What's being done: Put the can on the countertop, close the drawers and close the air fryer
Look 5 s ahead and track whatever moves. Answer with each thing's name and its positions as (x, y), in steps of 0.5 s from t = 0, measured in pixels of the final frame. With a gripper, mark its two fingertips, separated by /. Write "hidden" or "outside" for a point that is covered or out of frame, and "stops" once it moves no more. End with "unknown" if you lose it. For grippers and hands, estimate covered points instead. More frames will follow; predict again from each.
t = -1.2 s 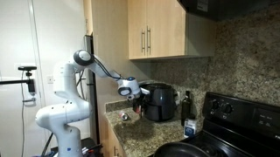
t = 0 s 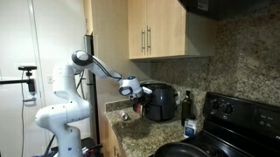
gripper: (143, 106)/(148, 110) (144, 101)/(148, 106) (133, 100)/(139, 106) (132, 106)/(137, 112) (133, 110)/(137, 115) (136, 107)/(140, 111) (135, 106)/(139, 110) (145, 103)/(151, 106) (145, 103)/(151, 106) (136, 107)/(143, 110) (141, 106)/(148, 109)

